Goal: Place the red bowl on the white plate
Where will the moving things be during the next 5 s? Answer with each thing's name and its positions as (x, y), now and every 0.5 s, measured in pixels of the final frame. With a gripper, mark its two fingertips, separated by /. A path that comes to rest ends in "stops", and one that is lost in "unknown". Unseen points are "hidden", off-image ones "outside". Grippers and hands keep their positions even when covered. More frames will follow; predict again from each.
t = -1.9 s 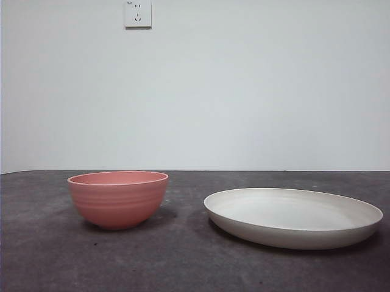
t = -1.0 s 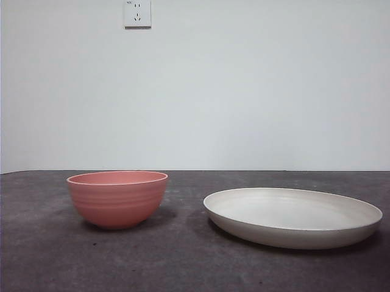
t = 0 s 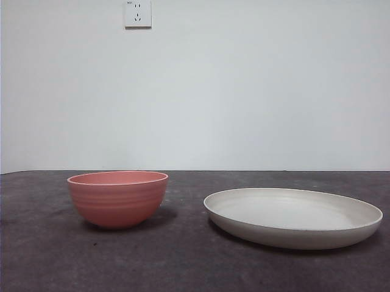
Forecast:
red bowl: (118, 200) (118, 200) (118, 200) (118, 200) (118, 200) (118, 200) (118, 200) (118, 200) (118, 200) (176, 160) (257, 144)
left gripper: outside outside outside outside (61, 12)/(101, 0) (62, 53)/(107, 16) (48, 135)/(103, 111) (51, 196)/(107, 181) (68, 196)/(92, 191) (134, 156)/(141, 155) (214, 141)/(220, 138)

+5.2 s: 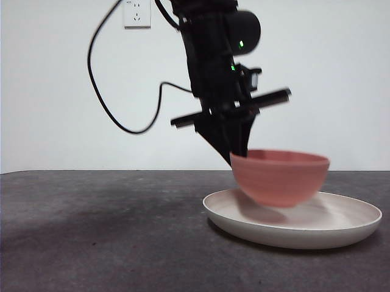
red bowl: (280, 178) (285, 189) (285, 192) (287, 197) stops
left gripper: (236, 169)/(242, 167) (239, 179)/(247, 178) (240, 179)/(250, 178) (227, 180)/(261, 179) (206, 181)/(269, 178) outside outside outside outside outside outside

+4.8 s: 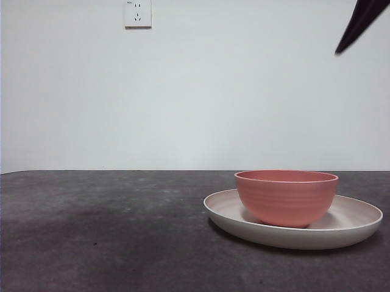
red bowl: (286, 198) (286, 198) (286, 198) (286, 198) (282, 193) (270, 178) (211, 160) (174, 187) (171, 197) stops
white plate: (293, 218) (293, 218) (293, 218) (293, 218) (288, 212) (276, 197) (213, 180) (175, 207) (170, 217) stops
right gripper: (337, 54)/(389, 91) (338, 117)/(387, 153) (337, 160)/(375, 191) (338, 192)/(367, 211) (338, 201)/(355, 208) (332, 191)/(342, 194) (274, 177)/(281, 178) (241, 201)/(248, 203) (238, 160)/(263, 178) (264, 10)/(311, 48) (323, 0)/(366, 3)

